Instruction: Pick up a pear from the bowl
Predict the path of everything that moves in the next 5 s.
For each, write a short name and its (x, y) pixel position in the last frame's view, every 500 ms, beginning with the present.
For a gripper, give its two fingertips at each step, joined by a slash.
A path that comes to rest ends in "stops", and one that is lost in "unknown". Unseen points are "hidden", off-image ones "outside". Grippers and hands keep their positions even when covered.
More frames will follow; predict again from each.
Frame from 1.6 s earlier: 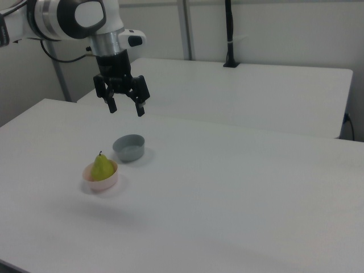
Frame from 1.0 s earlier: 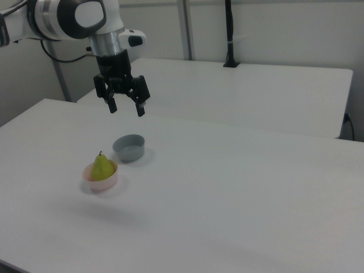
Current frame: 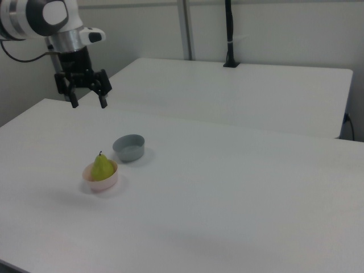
green pear: (102, 170) (102, 170) (102, 170) (102, 170) (102, 170) (102, 170) (102, 170) (101, 170) (100, 168) (91, 143) (91, 123)
gripper: (105, 108)/(78, 107) (90, 109)/(63, 109) (102, 142)/(77, 142) (110, 160)/(86, 161) (111, 165)/(88, 166) (113, 169)/(90, 170) (114, 172)/(92, 173) (110, 173)/(91, 174) (110, 172)/(91, 173) (106, 157)/(87, 159) (93, 122)/(73, 124)

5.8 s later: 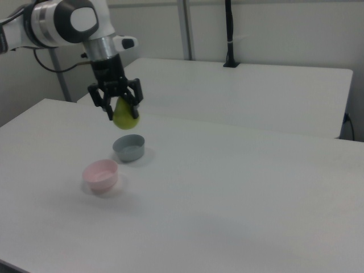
green pear: (125, 113) (144, 124) (161, 137) (169, 164) (174, 179) (176, 183) stops
gripper: (135, 118)/(113, 120) (162, 123)/(138, 124) (173, 145)/(150, 145) (181, 175)/(160, 175) (185, 185)/(165, 185) (187, 189)/(166, 189) (191, 188)/(165, 187) (187, 168)/(160, 167) (181, 141)/(152, 141) (174, 121)/(145, 121) (146, 114)/(119, 113)

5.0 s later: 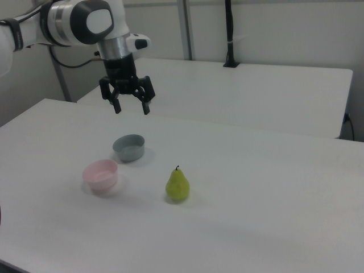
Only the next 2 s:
gripper: (148, 114)/(122, 113) (133, 105)/(107, 104) stops

